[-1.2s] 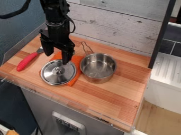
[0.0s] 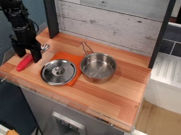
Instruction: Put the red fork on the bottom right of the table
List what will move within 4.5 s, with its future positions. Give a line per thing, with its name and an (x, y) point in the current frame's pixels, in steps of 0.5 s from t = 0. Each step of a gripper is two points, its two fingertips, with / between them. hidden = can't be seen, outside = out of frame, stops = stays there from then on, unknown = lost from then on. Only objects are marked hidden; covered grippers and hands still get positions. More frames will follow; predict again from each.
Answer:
red-handled fork: (32, 57) (31, 57) (31, 55) (47, 42) (86, 54) (119, 76) (131, 92) (126, 93) (124, 93) (122, 92)
black robot gripper: (21, 57)/(36, 62) (24, 57)/(34, 61) (26, 56)/(34, 59) (42, 44)/(51, 48) (81, 57)/(91, 62) (112, 80)/(123, 86) (124, 97)/(134, 103) (119, 98)/(129, 104) (118, 98)/(128, 103) (109, 92)/(128, 102)

